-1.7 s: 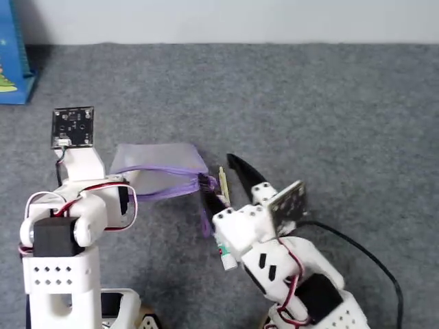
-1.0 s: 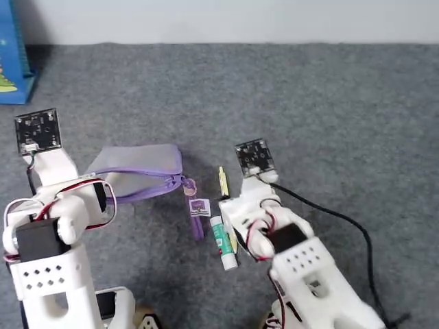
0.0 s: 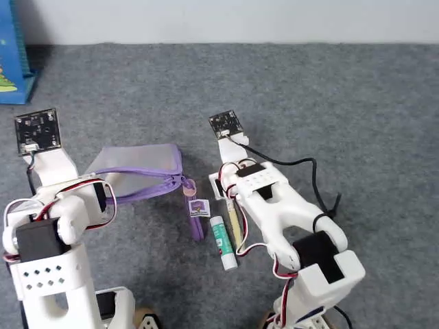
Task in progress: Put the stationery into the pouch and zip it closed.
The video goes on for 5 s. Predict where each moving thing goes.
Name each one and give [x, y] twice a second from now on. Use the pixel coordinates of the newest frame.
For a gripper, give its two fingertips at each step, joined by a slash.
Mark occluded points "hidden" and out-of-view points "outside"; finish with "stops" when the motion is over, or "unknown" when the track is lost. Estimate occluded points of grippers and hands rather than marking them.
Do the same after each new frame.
purple mesh zipper pouch: [134, 173] [139, 172] [147, 170] [153, 169] [153, 169] [153, 170] [152, 170] [150, 171] [146, 172] stops
yellow pen: [233, 213] [245, 216] [236, 214] [207, 186] [182, 166] [169, 159] [163, 166] [151, 178] [141, 175] stops
left gripper: [91, 182]/[94, 184] [96, 181]/[99, 183] [104, 181]/[107, 183] [110, 180]/[113, 182] [110, 181]/[114, 183] [110, 181]/[114, 183] [109, 181]/[113, 183] [106, 181]/[110, 183] [102, 182]/[106, 184] stops
right gripper: [223, 186]/[230, 184] [230, 184]/[238, 181] [216, 190]/[228, 181] [192, 176]/[205, 164] [171, 155]/[185, 143] [161, 145]/[175, 134] [167, 151]/[185, 136] [185, 178]/[211, 157] [209, 213]/[237, 197] [215, 225]/[237, 214] [216, 231]/[231, 225]

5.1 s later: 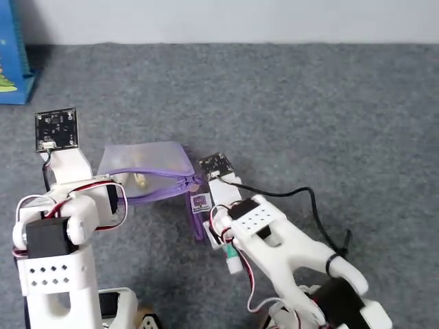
purple mesh zipper pouch: [145, 172] [145, 172] [145, 172] [145, 172] [144, 172] [142, 171] [140, 170] [139, 168] [136, 166] stops
green and white glue stick: [229, 247] [229, 236] [193, 207] [166, 181] [155, 165] [154, 161] [166, 183] [158, 175] [155, 172] [160, 177] [150, 169]
right gripper: [217, 232]/[230, 228] [214, 222]/[230, 215] [174, 201]/[195, 184] [149, 178]/[170, 160] [140, 160]/[160, 144] [140, 155]/[160, 141] [147, 181]/[160, 169] [138, 175]/[151, 163] [134, 168]/[150, 151] [139, 165]/[160, 143] [155, 166]/[171, 151]

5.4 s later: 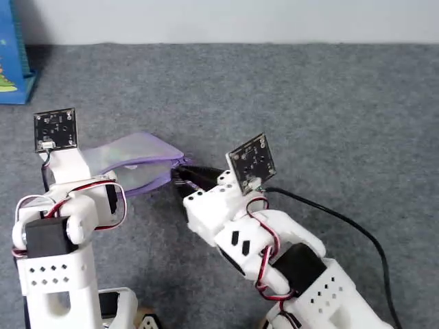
purple mesh zipper pouch: [133, 164] [133, 164] [133, 164] [133, 164] [133, 164] [148, 162] [171, 157] [204, 156] [249, 189] [255, 187] [259, 186]
yellow pen: hidden hidden hidden hidden hidden hidden [187, 168] hidden [238, 180] [242, 180] [244, 178]
green and white glue stick: [129, 158] [129, 158] [129, 158] [129, 158] [129, 158] [142, 152] [165, 142] [202, 148] [244, 175] [245, 170] [248, 169]
left gripper: [101, 182]/[104, 184] [101, 182]/[104, 184] [101, 182]/[104, 184] [101, 182]/[104, 184] [101, 182]/[104, 184] [120, 171]/[137, 176] [151, 152]/[191, 163] [194, 148]/[239, 165] [214, 160]/[257, 182] [184, 162]/[224, 187] [195, 204]/[222, 236]
right gripper: [172, 171]/[178, 165] [199, 185]/[231, 173] [183, 179]/[213, 167] [187, 173]/[201, 166] [190, 175]/[201, 169] [194, 199]/[208, 193] [196, 236]/[212, 228] [206, 243]/[222, 232] [217, 243]/[234, 231] [236, 228]/[255, 220] [246, 220]/[264, 215]

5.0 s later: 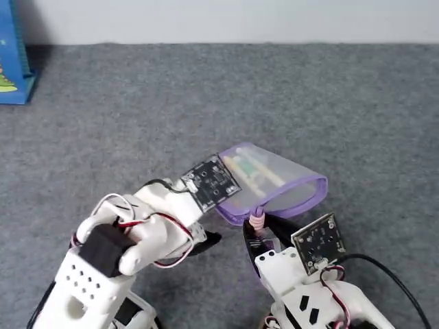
purple mesh zipper pouch: [259, 186] [259, 186] [260, 186] [259, 176] [255, 171] [254, 170] [255, 170] [255, 178] [256, 197] [256, 211] [253, 216]
yellow pen: [244, 178] [246, 178] [246, 179] [245, 172] [242, 171] [241, 169] [241, 170] [239, 176] [233, 193] [231, 204] [236, 207]
green and white glue stick: [248, 169] [249, 169] [250, 170] [248, 163] [246, 162] [245, 162] [245, 163] [243, 166] [237, 174] [234, 180] [237, 184]
left gripper: [195, 204]/[222, 236] [228, 206]/[250, 238] [236, 203]/[254, 230] [242, 207]/[247, 213] [241, 206]/[246, 211] [239, 204]/[244, 208] [240, 204]/[244, 209] [234, 203]/[243, 213] [218, 197]/[239, 220] [189, 192]/[212, 217] [140, 189]/[151, 199]
right gripper: [246, 220]/[264, 215] [248, 223]/[267, 218] [248, 227]/[268, 221] [260, 216]/[279, 211] [288, 190]/[306, 186] [334, 169]/[352, 167] [355, 167]/[375, 163] [350, 175]/[376, 171] [333, 192]/[372, 190] [320, 205]/[365, 203] [313, 212]/[356, 209]

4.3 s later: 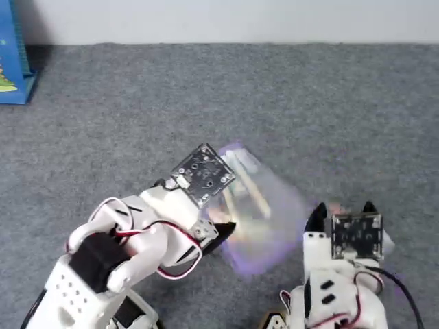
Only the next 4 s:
purple mesh zipper pouch: [257, 209] [254, 214] [252, 219] stops
yellow pen: [230, 202] [234, 206] [238, 209] stops
green and white glue stick: [233, 178] [236, 182] [238, 186] stops
left gripper: [209, 194]/[236, 224] [159, 190]/[175, 206] [110, 186]/[115, 188] [128, 213]/[132, 215] [141, 218]/[145, 219] [139, 220]/[143, 221] stops
right gripper: [323, 202]/[369, 201] [316, 209]/[359, 206] [308, 217]/[350, 212] [303, 217]/[311, 218] [292, 223]/[298, 222] [276, 230]/[283, 229] [261, 238]/[268, 236] stops

